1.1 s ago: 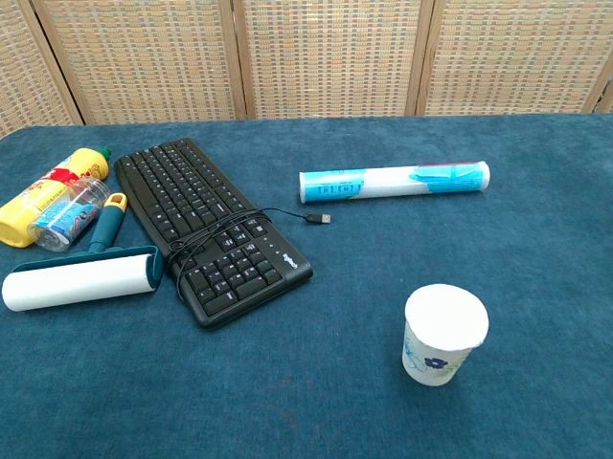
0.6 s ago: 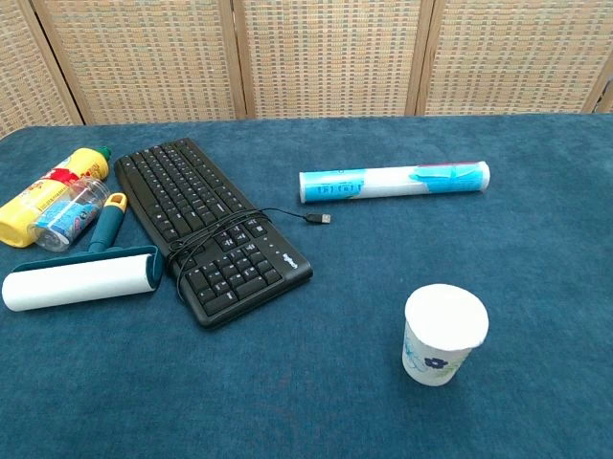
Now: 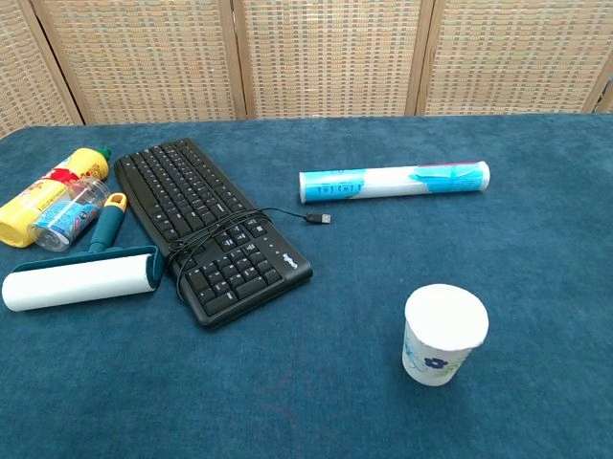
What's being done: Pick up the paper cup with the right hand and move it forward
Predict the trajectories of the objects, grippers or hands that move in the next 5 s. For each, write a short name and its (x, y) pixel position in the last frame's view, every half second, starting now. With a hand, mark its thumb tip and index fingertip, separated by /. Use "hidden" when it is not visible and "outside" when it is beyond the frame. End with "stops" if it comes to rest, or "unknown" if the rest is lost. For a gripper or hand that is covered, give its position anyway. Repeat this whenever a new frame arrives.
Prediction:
white paper cup with flower print: (443, 334) (443, 334) (443, 334) (443, 334) (443, 334) (443, 334) (443, 333) (447, 330) (447, 323) (426, 268) (403, 238)
right robot hand: outside outside (611, 387)/(529, 275) (551, 370)/(468, 256) (501, 367)/(424, 252) (456, 371)/(388, 263) (444, 363)/(388, 268) (454, 361)/(414, 286) (457, 352)/(422, 284) (432, 293)/(410, 229) (405, 259)/(396, 197)

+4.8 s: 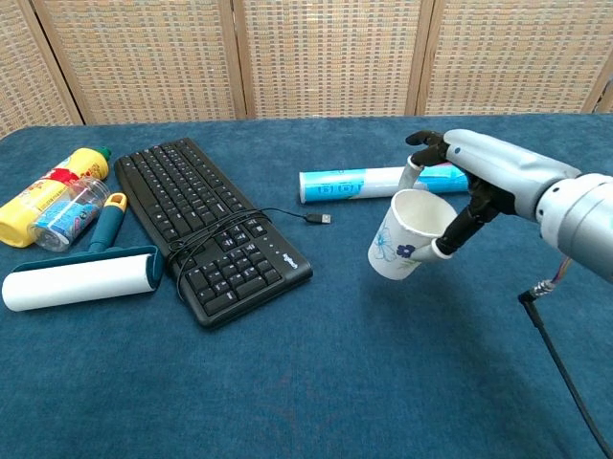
white paper cup with flower print: (411, 233) (392, 245) (423, 250) (441, 269) (457, 281) (461, 272) (460, 275) (462, 276) (462, 262) (437, 258) (422, 264)
right robot hand: (413, 255)/(402, 191) (393, 264)/(387, 207) (418, 266)/(405, 194) (418, 284)/(402, 214) (428, 299)/(410, 238) (449, 305)/(430, 244) (442, 308)/(426, 251) (438, 307)/(429, 257) (434, 291)/(429, 241) (408, 276)/(412, 227) (394, 272)/(404, 225)

